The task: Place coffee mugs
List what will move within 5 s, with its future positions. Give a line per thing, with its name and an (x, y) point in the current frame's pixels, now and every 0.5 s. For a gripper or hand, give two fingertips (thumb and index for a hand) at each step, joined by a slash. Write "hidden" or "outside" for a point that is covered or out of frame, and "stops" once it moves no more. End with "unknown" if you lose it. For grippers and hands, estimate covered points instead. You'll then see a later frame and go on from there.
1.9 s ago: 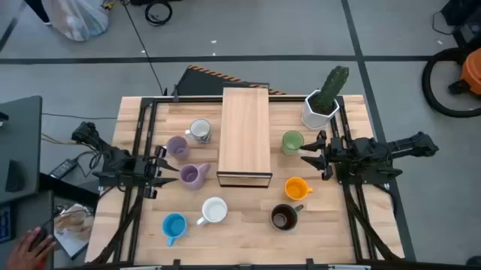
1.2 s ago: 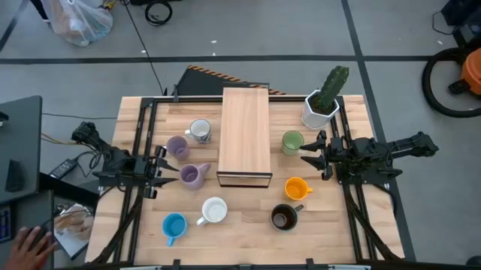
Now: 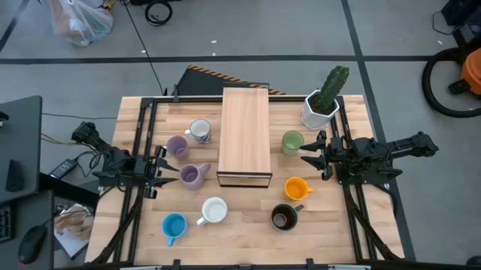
robot's left gripper: (178, 171)/(176, 179) (178, 171)/(176, 179) (171, 163)/(169, 172) (162, 150)/(162, 158) (169, 155)/(167, 163) (166, 146)/(166, 154) stops
robot's right gripper: (300, 157)/(300, 147) (300, 157)/(300, 147) (304, 147)/(304, 138) (307, 144)/(306, 135) (297, 133)/(300, 126) (288, 143)/(292, 135) (308, 150)/(315, 140) (305, 149)/(311, 139) (302, 151)/(308, 142) (300, 148)/(304, 141) (299, 148)/(304, 141)

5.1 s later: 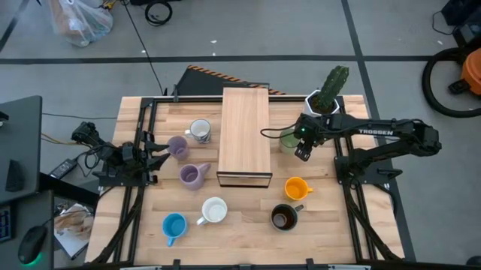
green mug: (291, 142) (291, 142) (290, 140) (289, 136) (288, 130) (288, 110) (278, 99) (263, 97) (261, 93) stops
robot's right gripper: (298, 149)/(303, 141) (298, 149)/(302, 142) (299, 147)/(301, 144) (299, 145)/(300, 143) (297, 137)/(298, 135) (298, 119)/(299, 116) (286, 109)/(288, 106) (273, 103)/(274, 100) (272, 98)/(273, 94) (271, 96)/(272, 93) (272, 92)/(273, 85)

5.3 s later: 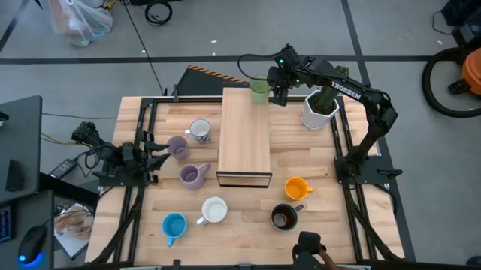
hand on the right: (316, 266)/(320, 251) (316, 268)/(322, 255) (319, 268)/(325, 260) (317, 268)/(323, 259) (316, 268)/(322, 259) (316, 268)/(323, 259) (321, 268)/(328, 259) outside outside outside outside
robot's right gripper: (272, 91)/(274, 83) (272, 89)/(276, 83) (275, 95)/(277, 89) (272, 97)/(276, 89) (270, 94)/(275, 85) (271, 93)/(275, 86) (272, 89)/(276, 81) (280, 106)/(285, 96) (291, 149)/(296, 138) (302, 191)/(302, 179) (312, 193)/(313, 183)

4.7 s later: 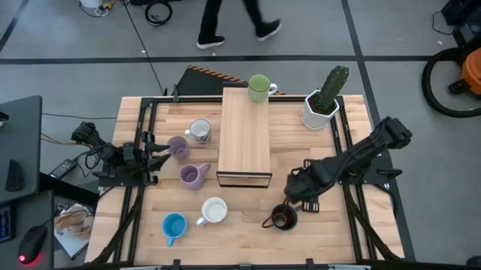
yellow mug: (297, 189) (297, 189) (296, 189) (296, 186) (295, 174) (292, 150) (290, 127) (268, 116) (261, 113) (260, 109) (260, 107)
robot's right gripper: (308, 195)/(308, 183) (314, 194)/(316, 184) (307, 195)/(309, 186) (306, 192)/(307, 187) (307, 185)/(307, 182) (310, 159)/(311, 156) (301, 135)/(301, 132) (280, 123)/(280, 120) (272, 118)/(272, 115) (271, 113)/(271, 110) (271, 112)/(271, 108)

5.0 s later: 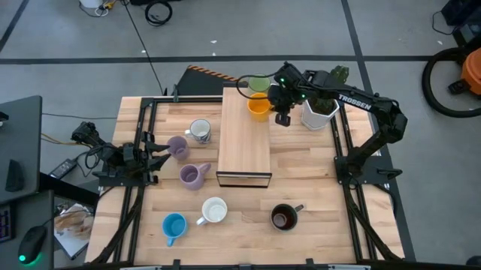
dark gray mug: (285, 218) (285, 218) (285, 218) (285, 218) (285, 218) (285, 218) (285, 218) (284, 216) (283, 214) (281, 212) (283, 208)
robot's left gripper: (168, 146)/(169, 154) (168, 146)/(169, 154) (168, 146)/(169, 154) (168, 146)/(169, 154) (168, 146)/(169, 154) (168, 146)/(169, 154) (168, 152)/(167, 160) (168, 158)/(167, 166) stops
robot's right gripper: (271, 112)/(271, 108) (272, 114)/(273, 108) (273, 112)/(275, 104) (272, 110)/(274, 102) (275, 110)/(277, 102) (285, 153)/(286, 143) (296, 201)/(296, 191) (301, 212)/(299, 202) (299, 213)/(297, 203) (298, 211)/(297, 206) (299, 207)/(299, 204)

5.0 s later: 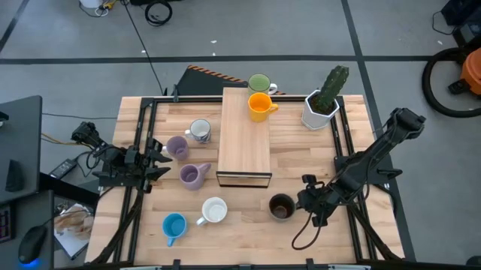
dark gray mug: (283, 208) (288, 195) (289, 184) (291, 163) (283, 147) (265, 142) (258, 134) (258, 130) stops
robot's right gripper: (299, 207)/(299, 204) (303, 195)/(303, 191) (305, 186)/(304, 183) (307, 168)/(307, 165) (299, 151)/(300, 147) (280, 145)/(281, 142) (272, 138)/(272, 135) (272, 133)/(273, 129) (275, 133)/(276, 128) (276, 127)/(277, 123) (275, 128)/(277, 123)

